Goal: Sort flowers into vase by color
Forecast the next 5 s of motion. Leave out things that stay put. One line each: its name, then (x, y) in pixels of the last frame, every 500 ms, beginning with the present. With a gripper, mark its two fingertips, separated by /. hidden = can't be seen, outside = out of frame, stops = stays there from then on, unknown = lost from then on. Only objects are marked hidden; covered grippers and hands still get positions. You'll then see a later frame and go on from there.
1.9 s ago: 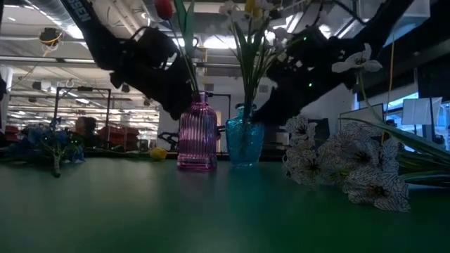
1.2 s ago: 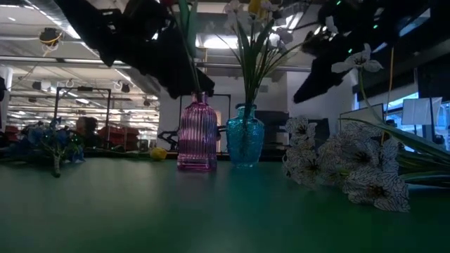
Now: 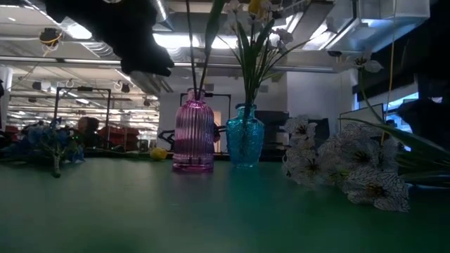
blue textured glass vase: (245, 136) (245, 136) (245, 136) (245, 136) (245, 136) (245, 136) (246, 136) (253, 136) (257, 136) stops
white flower bunch: (366, 153) (345, 144) (321, 81) (297, 18) (281, 22) (268, 32) (264, 51) (258, 60) stops
yellow tulip: (127, 153) (127, 153) (127, 153) (127, 153) (127, 153) (127, 153) (127, 153) (127, 153) (127, 153) (127, 153) (128, 144)
robot's left gripper: (171, 73)/(173, 66) (171, 73)/(173, 66) (175, 66)/(176, 59) (174, 60)/(173, 51) (170, 47)/(166, 34) (169, 51)/(166, 39) (167, 66)/(168, 57) (159, 91)/(162, 86) (157, 97)/(162, 92) (142, 127)/(146, 129) (146, 144)/(147, 147)
robot's right gripper: outside/(404, 183) (422, 175)/(412, 174) outside outside (263, 2)/(263, 3) (250, 7)/(250, 8) (239, 30)/(239, 31) (237, 34)/(237, 35) (254, 39)/(254, 49) (290, 10)/(287, 23) (301, 8)/(298, 24)

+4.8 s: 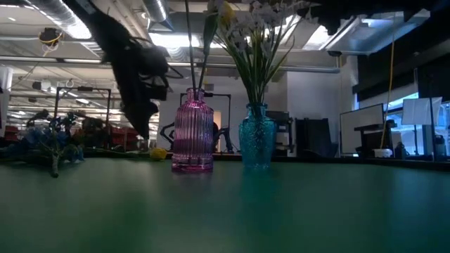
yellow tulip: (127, 153) (130, 131) (134, 108) (132, 75) hidden hidden hidden hidden (139, 49) (171, 42) (225, 31)
robot's left gripper: (145, 135)/(148, 137) (145, 156)/(145, 159) (152, 149)/(152, 149) (152, 65)/(152, 65) outside outside outside outside outside outside outside
robot's right gripper: outside/(297, 10) (303, 20)/(300, 35) (303, 14)/(299, 28) outside outside outside outside outside outside outside outside

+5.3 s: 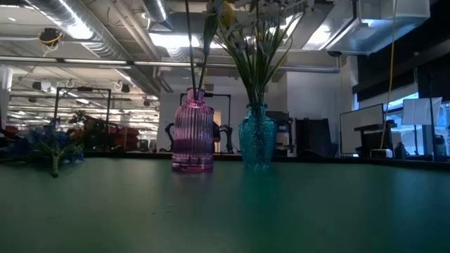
yellow tulip: (257, 25) (255, 49) (256, 64) stops
robot's right gripper: outside (246, 13)/(246, 13) (249, 41)/(250, 42) (253, 30)/(263, 37) outside/(280, 16) outside outside outside outside outside outside

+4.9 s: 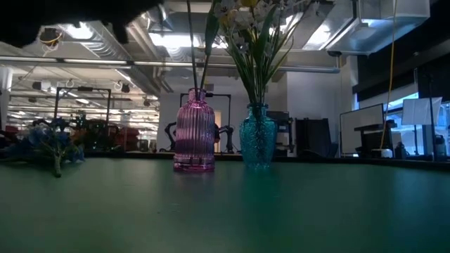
blue flower bunch: (48, 146) (48, 146) (48, 146) (48, 146) (48, 146) (48, 146) (48, 146) (49, 147) (52, 148) (88, 145) (91, 145)
blue flower bunch: hidden (200, 28) (202, 32) (199, 43) (192, 48) (184, 52) (176, 55) stops
robot's left gripper: outside outside outside (203, 10)/(203, 9) (204, 26)/(203, 25) (199, 43)/(197, 37) (145, 65)/(139, 52) (57, 127)/(69, 121) (39, 152)/(56, 148) (81, 150)/(97, 143) (82, 160)/(97, 155)

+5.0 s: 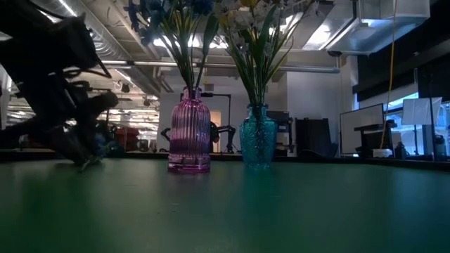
pink ribbed glass vase: (190, 132) (190, 132) (190, 132) (190, 132) (190, 132) (190, 132) (190, 132) (188, 132) (183, 133) (176, 133) (166, 134)
red tulip: (202, 60) (202, 60) (202, 60) (202, 60) (202, 60) (202, 60) (202, 60) (201, 60) (194, 62) (187, 62) (180, 63)
blue flower bunch: (91, 145) (100, 135) (77, 83) (134, 14) hidden (6, 14) hidden (194, 36) (189, 48) (180, 58) (170, 64)
blue flower bunch: (176, 55) (176, 55) (176, 55) (176, 55) (176, 55) (176, 55) (176, 55) (175, 59) (171, 68) (165, 67) (156, 67)
robot's left gripper: (82, 160)/(97, 155) (98, 148)/(98, 148) (1, 65)/(0, 64) outside outside outside outside outside outside (97, 31)/(89, 22) (135, 122)/(133, 123)

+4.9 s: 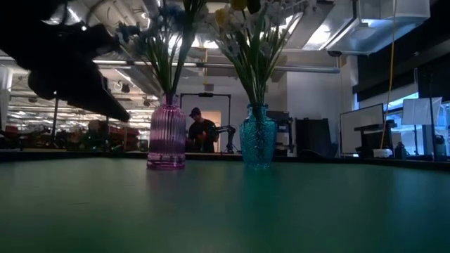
pink ribbed glass vase: (167, 134) (165, 134) (166, 134) (162, 134) (162, 134) (165, 133) (168, 133) (172, 132) (175, 132) stops
yellow tulip: (251, 68) (249, 69) (249, 69) (248, 69) (247, 70) (249, 63) (252, 47) (256, 31) hidden hidden (341, 151)
red tulip: (181, 63) (179, 63) (179, 63) (177, 64) (177, 64) (180, 63) (182, 61) (184, 60) (187, 60) stops
blue flower bunch: (171, 63) (169, 65) (169, 65) (167, 65) (167, 64) (169, 62) (172, 60) (175, 58) stops
blue flower bunch: (156, 67) (156, 67) (157, 66) (153, 65) (153, 64) (157, 62) (160, 60) (163, 57) (166, 56) stops
robot's left gripper: (130, 118)/(129, 119) (132, 110)/(129, 112) (158, 103)/(155, 101) (150, 93)/(145, 91) (151, 86)/(149, 84) (167, 93)/(164, 89) (162, 85)/(158, 81) (137, 62)/(133, 54) (127, 32)/(121, 19) outside outside
robot's right gripper: outside outside outside outside outside outside (178, 32)/(180, 33) outside/(204, 6) outside outside outside

